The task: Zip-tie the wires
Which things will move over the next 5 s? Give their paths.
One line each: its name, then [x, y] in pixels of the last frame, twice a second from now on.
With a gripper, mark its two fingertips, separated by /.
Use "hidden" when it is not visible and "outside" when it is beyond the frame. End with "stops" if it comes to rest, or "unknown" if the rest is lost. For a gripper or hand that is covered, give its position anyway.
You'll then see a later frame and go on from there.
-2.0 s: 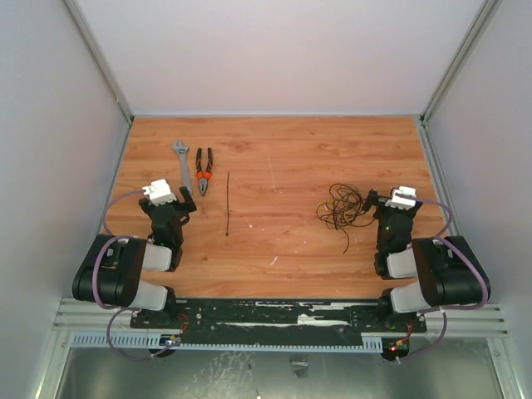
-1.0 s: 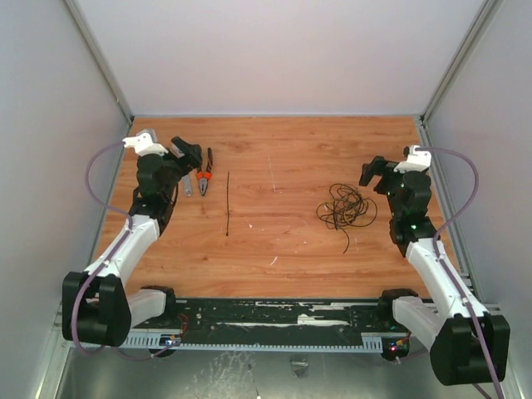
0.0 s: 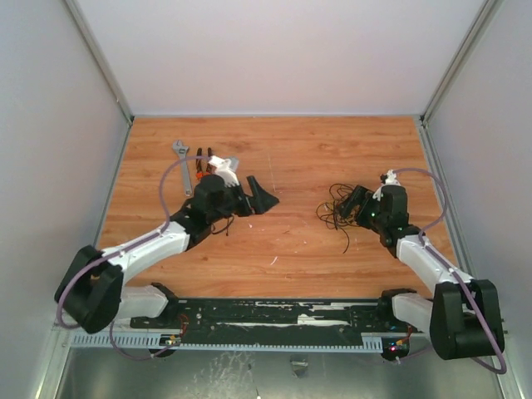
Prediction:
tangled wire bundle: [345, 208] [345, 208] [345, 208] [345, 208] [345, 208] [345, 208] [345, 208] [345, 208] [345, 207] [334, 205] [314, 205]
long black wire: [343, 213] [343, 213] [343, 213] [344, 213] [344, 213] [344, 213] [344, 213] [344, 212] [344, 210] [332, 204] [311, 197]
thin yellow wire: [343, 211] [343, 211] [343, 211] [343, 211] [343, 211] [343, 211] [343, 211] [343, 211] [344, 210] [334, 206] [313, 204]
left gripper: [251, 176]/[278, 200] [302, 186]/[328, 216] [333, 206]/[352, 237] [344, 214]/[357, 239] [346, 214]/[355, 235] [349, 213]/[358, 233] [353, 212]/[362, 230] [353, 219]/[359, 230] [349, 224]/[351, 229] [341, 204]/[342, 207] [329, 171]/[330, 173]
right gripper: [339, 211]/[355, 222] [359, 205]/[372, 215] [372, 200]/[385, 211] [375, 199]/[387, 210] [372, 199]/[385, 210] [371, 199]/[384, 209] [370, 199]/[382, 209] [369, 199]/[382, 209] [367, 200]/[379, 209] [352, 204]/[365, 212] [330, 210]/[345, 217]

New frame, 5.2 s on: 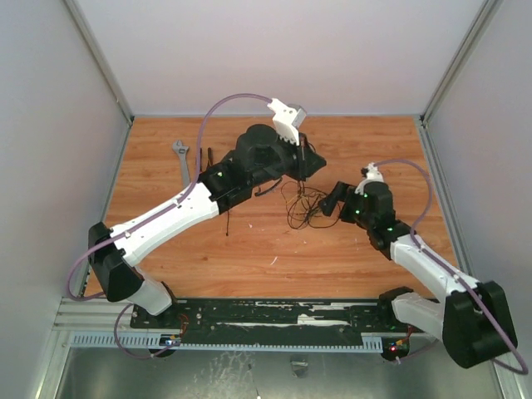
tangled wire bundle: [308, 204] [300, 193] [322, 169] [367, 155] [386, 167] [384, 180] [387, 178] [387, 178] [387, 178] [385, 180] [382, 182]
long black wire: [304, 195] [296, 177] [293, 149] [300, 148] [310, 178] [311, 190] [308, 193] [303, 187] [292, 168] [287, 166] [284, 168]
thin yellow wire: [307, 204] [299, 189] [321, 165] [367, 154] [386, 168] [384, 181] [388, 179] [388, 179] [388, 179] [386, 181] [383, 184]
left gripper: [325, 160]/[326, 163] [325, 125]/[326, 128] [267, 94]/[269, 97] [220, 101]/[223, 105] [253, 130]/[255, 134] [270, 148]/[271, 151] [269, 145]/[270, 149] [258, 130]/[259, 134] [217, 99]/[218, 103] [205, 94]/[207, 97] [199, 94]/[201, 97]
right gripper: [322, 212]/[339, 219] [308, 203]/[322, 208] [334, 173]/[344, 178] [380, 144]/[390, 151] [367, 146]/[382, 154] [317, 170]/[339, 176] [298, 206]/[318, 210] [299, 211]/[314, 214] [327, 200]/[334, 203] [341, 190]/[349, 193] [352, 179]/[363, 183]

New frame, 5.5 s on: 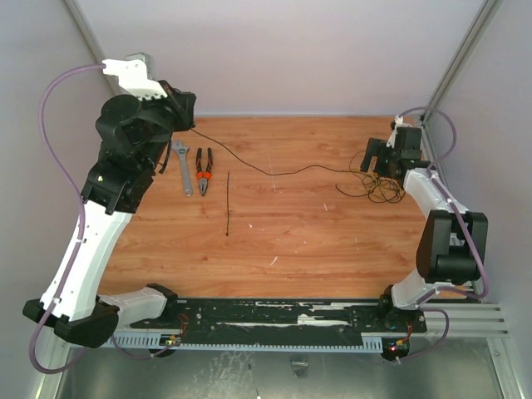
tangled wire bundle: [379, 184] [384, 180] [388, 176] [392, 173] stops
long black wire: [281, 170] [264, 166] [248, 161] [225, 163] [166, 215] [168, 205] [200, 177] [224, 161] [222, 156] [221, 158] [239, 158]
thin yellow wire: [380, 186] [385, 182] [390, 179] [394, 175] stops
black zip tie: [228, 204] [228, 204] [228, 204] [226, 205] [214, 217] [204, 226] [207, 225] [225, 227] [225, 229] [229, 230] [232, 230]
left gripper: [194, 94]/[195, 97] [152, 92]/[155, 95] [111, 89]/[115, 92] [84, 90]/[88, 92] [154, 109]/[157, 112] [186, 100]/[189, 103] [245, 44]/[248, 48] [258, 14]/[261, 18] [255, 6]/[258, 10] [254, 6]/[257, 10] [249, 28]/[252, 32]
right gripper: [363, 170]/[377, 174] [370, 172]/[383, 176] [376, 174]/[389, 178] [381, 175]/[394, 180] [371, 170]/[387, 175] [323, 170]/[345, 177] [280, 192]/[307, 200] [249, 202]/[274, 210] [226, 197]/[246, 205] [231, 200]/[242, 206] [261, 195]/[265, 200]

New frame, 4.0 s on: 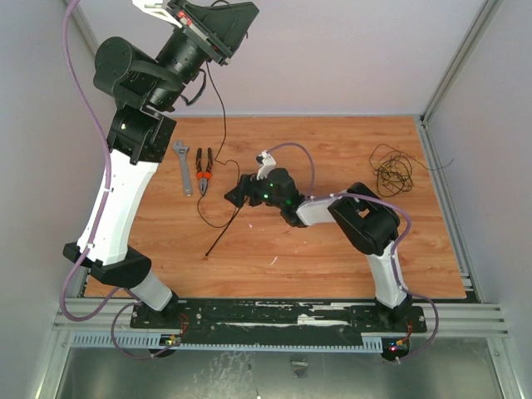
long black wire: [222, 156] [221, 158] [241, 158] [290, 153] [321, 170] [334, 190] [322, 194] [302, 204] [297, 208] [294, 212] [289, 217]
left gripper: [255, 6]/[258, 10] [254, 6]/[257, 10] [249, 30]/[252, 34] [238, 90]/[240, 94] [246, 157]/[247, 160] [251, 208]/[252, 212] [227, 205]/[227, 208] [206, 200]/[206, 202] [201, 207]/[201, 210] [198, 215]/[198, 218] [194, 217]/[200, 220]
right gripper: [225, 197]/[245, 205] [231, 200]/[242, 206] [264, 195]/[268, 199] [339, 176]/[342, 179] [381, 178]/[385, 180] [398, 185]/[401, 187] [387, 192]/[391, 194] [370, 203]/[374, 204] [369, 205]/[374, 207] [361, 201]/[370, 201] [348, 192]/[363, 190]

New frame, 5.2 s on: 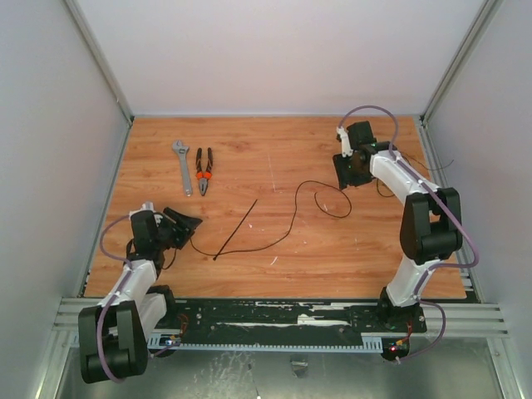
tangled wire bundle: [394, 174] [394, 174] [394, 174] [394, 174] [394, 174] [394, 174] [373, 159] [345, 152] [334, 154] [328, 158] [324, 160]
thin yellow wire: [394, 173] [394, 173] [394, 173] [394, 173] [394, 173] [393, 171] [383, 132] [364, 114] [348, 131] [336, 153] [331, 159]
left gripper: [191, 218]/[202, 221] [161, 185]/[198, 198] [163, 188]/[198, 203] [155, 155]/[192, 168] [158, 157]/[196, 170] [166, 154]/[202, 169] [201, 132]/[236, 152] [251, 108]/[286, 133] [283, 99]/[322, 126] [297, 112]/[337, 137] [302, 120]/[341, 144]
right gripper: [342, 188]/[359, 185] [338, 180]/[357, 176] [335, 175]/[354, 171] [372, 159]/[389, 161] [379, 166]/[388, 167] [383, 161]/[387, 162] [392, 91]/[394, 93] [388, 70]/[389, 72] [365, 108]/[367, 110] [345, 139]/[347, 141] [340, 143]/[342, 146]

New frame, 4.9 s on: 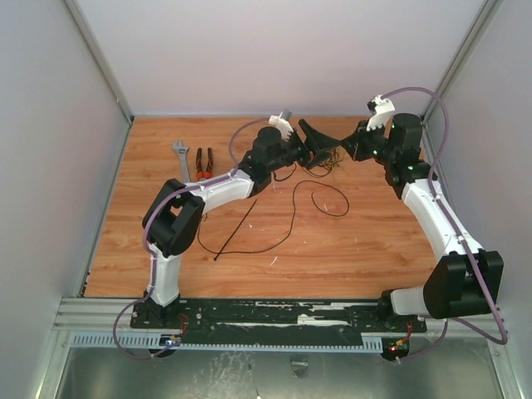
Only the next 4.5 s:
tangled wire bundle: [324, 160] [323, 160] [320, 160] [320, 164] [320, 167] [318, 169] [316, 167] [318, 165] [340, 168] [362, 171]
thin yellow wire: [332, 159] [330, 160] [325, 160] [320, 157] [315, 154] [313, 154] [313, 145] [305, 131] [268, 111] [230, 91]
left gripper: [302, 120]/[341, 144] [303, 123]/[339, 145] [331, 144]/[337, 147] [325, 130]/[329, 133] [321, 118]/[322, 120] [321, 117]/[322, 120] [322, 110]/[323, 112] [314, 100]/[315, 102] [264, 88]/[265, 91] [214, 77]/[214, 79]
right gripper: [341, 142]/[343, 145] [336, 150]/[338, 152] [328, 155]/[334, 161] [325, 158]/[337, 162] [322, 160]/[340, 163] [321, 162]/[338, 164] [321, 165]/[333, 167] [329, 171]/[333, 173] [375, 163]/[379, 166] [422, 156]/[425, 159]

